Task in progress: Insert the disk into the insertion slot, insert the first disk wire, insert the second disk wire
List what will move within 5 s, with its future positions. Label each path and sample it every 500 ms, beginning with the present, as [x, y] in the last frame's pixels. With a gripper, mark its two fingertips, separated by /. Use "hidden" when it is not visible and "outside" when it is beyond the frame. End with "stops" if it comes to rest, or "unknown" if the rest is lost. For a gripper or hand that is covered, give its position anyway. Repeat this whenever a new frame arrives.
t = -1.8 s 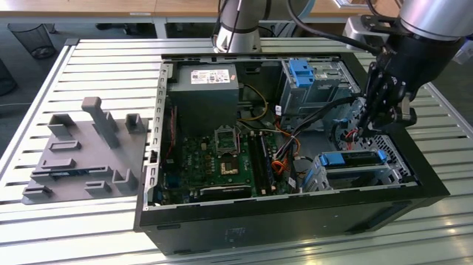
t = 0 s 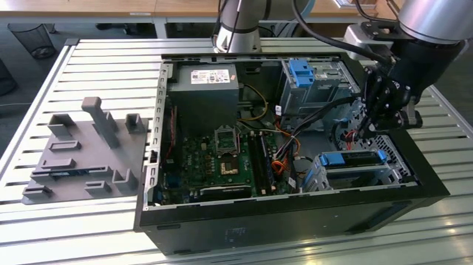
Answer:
gripper: [365, 133]/[367, 136] [367, 135]/[368, 139] [368, 137]/[370, 140] [369, 139]/[371, 142] [370, 142]/[372, 145] [370, 143]/[372, 146] [369, 144]/[371, 147] [368, 143]/[370, 147] [368, 145]/[370, 149] stops

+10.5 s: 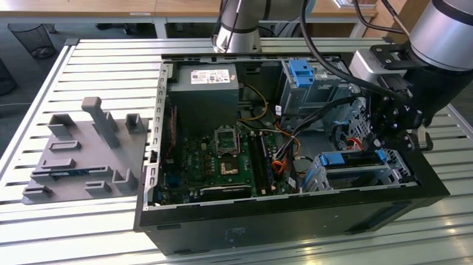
gripper: [370, 147]/[371, 147] [371, 146]/[371, 146] [371, 146]/[371, 146] [370, 146]/[370, 146] [367, 146]/[367, 147] [362, 147]/[363, 147] [359, 147]/[359, 147] [362, 142]/[362, 142] [361, 140]/[361, 140] [355, 139]/[355, 139] [352, 135]/[352, 135]

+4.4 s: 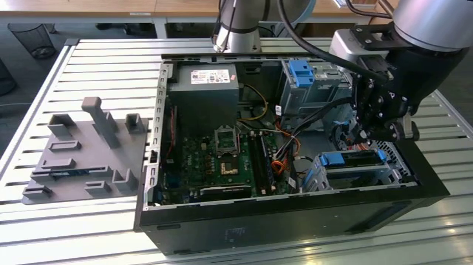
gripper: [356, 139]/[356, 139] [352, 136]/[352, 136] [348, 129]/[349, 129] [345, 123]/[345, 123] [344, 122]/[345, 123] [343, 121]/[344, 125] [341, 121]/[344, 126] [340, 120]/[343, 127] [340, 123]/[343, 130] [340, 126]/[344, 133] [340, 128]/[343, 135]

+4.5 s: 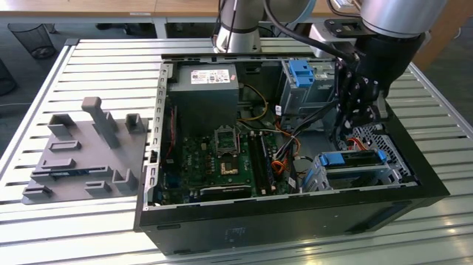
gripper: [340, 126]/[344, 133] [340, 128]/[343, 135] [340, 130]/[341, 132] [337, 125]/[338, 128] [339, 128]/[340, 130] [341, 132]/[342, 134] [341, 133]/[343, 135] [343, 136]/[344, 139] [342, 134]/[343, 137] [343, 137]/[344, 139] [344, 140]/[345, 142]

